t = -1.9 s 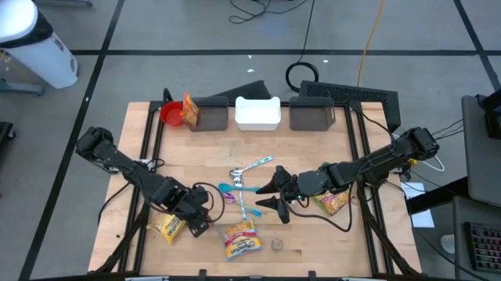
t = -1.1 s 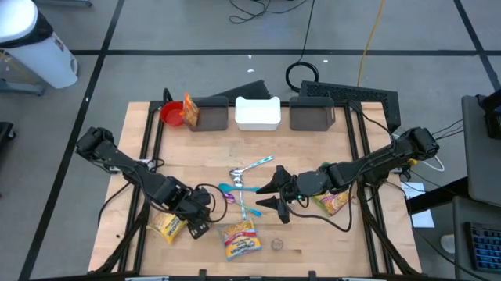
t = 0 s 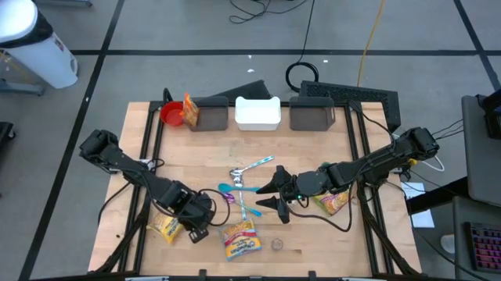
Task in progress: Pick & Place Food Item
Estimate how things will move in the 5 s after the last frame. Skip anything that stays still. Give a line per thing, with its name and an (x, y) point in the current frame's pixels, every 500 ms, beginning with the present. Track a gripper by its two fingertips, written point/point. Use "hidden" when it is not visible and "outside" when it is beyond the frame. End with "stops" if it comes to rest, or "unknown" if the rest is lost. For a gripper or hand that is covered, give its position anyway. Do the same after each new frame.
brown snack pouch: hidden hidden hidden (235, 189) (243, 184) (250, 184) (253, 184) (254, 184) (254, 173) (264, 151) (274, 132)
robot's left gripper: (193, 225)/(194, 225) (198, 225)/(198, 225) (214, 206)/(214, 206) (227, 189)/(227, 189) (234, 184)/(234, 185) (241, 183)/(241, 183) (243, 183)/(243, 183) (244, 179)/(244, 181) (245, 159)/(244, 165) (245, 129)/(246, 136) (257, 120)/(257, 127)
robot's right gripper: (256, 203)/(257, 193) (256, 203)/(257, 193) (255, 199)/(255, 190) (250, 190)/(249, 181) (247, 177)/(246, 170) (248, 178)/(247, 171) (248, 176)/(248, 176) (248, 177)/(248, 177) (251, 166)/(251, 166) (262, 143)/(262, 143) (275, 124)/(275, 124)

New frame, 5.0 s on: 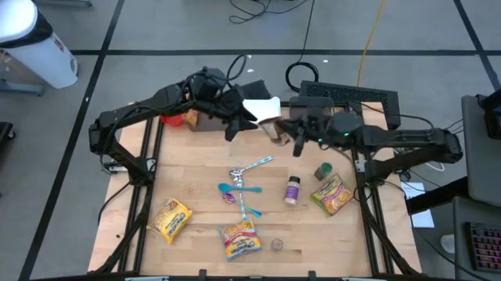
brown snack pouch: (275, 130) (281, 126) (279, 126) (277, 125) (276, 126) (276, 126) (275, 127) (270, 131) (263, 135) (259, 137) (259, 137)
robot's left gripper: (257, 119)/(258, 127) (268, 110)/(268, 119) (268, 109)/(269, 118) (271, 111)/(272, 119) (272, 109)/(273, 117) (272, 112)/(272, 114) (271, 115)/(271, 115) (267, 121)/(267, 121) (262, 125)/(262, 125) stops
robot's right gripper: (277, 122)/(277, 122) (288, 116)/(288, 116) (289, 116)/(289, 116) (285, 116)/(285, 116) (284, 117)/(284, 117) (284, 117)/(284, 117) (284, 118)/(284, 116) (281, 114)/(282, 105) (268, 125)/(268, 117) (266, 131)/(265, 124) (266, 130)/(266, 126)

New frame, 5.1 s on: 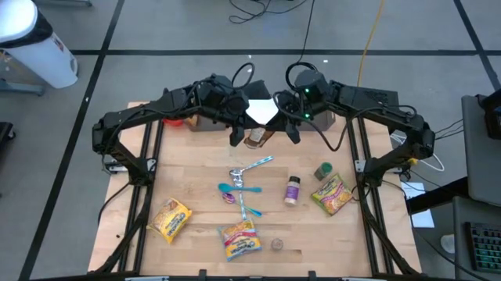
brown snack pouch: (258, 137) (259, 135) (260, 132) (262, 124) (255, 101) (247, 91) (255, 85) (267, 83) (273, 91) (274, 103) (272, 107)
robot's left gripper: (259, 125)/(259, 125) (260, 124)/(260, 124) (259, 115)/(260, 120) (241, 83)/(244, 90) (219, 75)/(222, 81) (229, 84)/(231, 91) (244, 93)/(246, 100) (241, 94)/(242, 100) (234, 86)/(235, 91) stops
robot's right gripper: (266, 130)/(266, 127) (266, 126)/(266, 126) (266, 126)/(266, 126) (268, 120)/(268, 120) (263, 93)/(263, 93) (255, 84)/(255, 84) (257, 80)/(257, 80) (267, 76)/(267, 76) (271, 88)/(271, 88) (272, 97)/(272, 97) (274, 100)/(274, 100)

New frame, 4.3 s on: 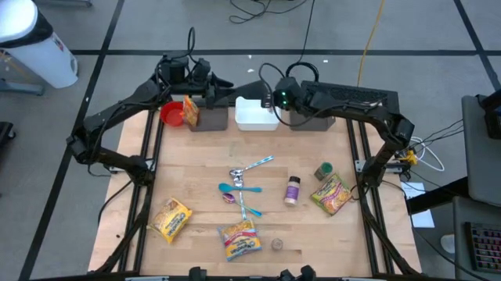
robot's left gripper: (233, 85)/(235, 91) (233, 85)/(235, 91) (233, 85)/(235, 91) (234, 85)/(235, 91) (233, 88)/(235, 93) (233, 88)/(235, 93) (233, 87)/(235, 93) (233, 87)/(235, 93) (233, 87)/(235, 93) (232, 88)/(234, 93) (222, 100)/(222, 107)
robot's right gripper: (272, 96)/(272, 96) (274, 100)/(274, 100) (274, 101)/(274, 101) (271, 105)/(271, 105) (271, 106)/(271, 106) (273, 107)/(273, 107) (278, 103)/(278, 103) (278, 103)/(278, 103) (276, 103)/(279, 103) (271, 96)/(274, 96) (268, 103)/(271, 101)

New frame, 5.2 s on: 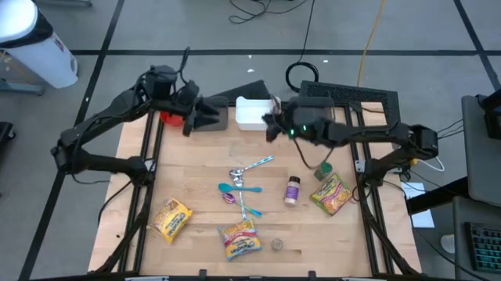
robot's left gripper: (220, 116)/(219, 123) (224, 148)/(223, 155) (257, 164)/(258, 170) (255, 187)/(257, 194) (240, 171)/(243, 177) (223, 154)/(226, 160) (205, 139)/(208, 146) (210, 143)/(212, 150) (217, 145)/(219, 153) stops
robot's right gripper: (262, 118)/(264, 116) (265, 129)/(266, 128) (274, 146)/(272, 143) (288, 175)/(287, 171) (279, 175)/(279, 170) (261, 160)/(261, 153) (248, 177)/(248, 168) (253, 171)/(252, 164) (256, 165)/(255, 157) (255, 165)/(254, 157) (256, 170)/(255, 163)

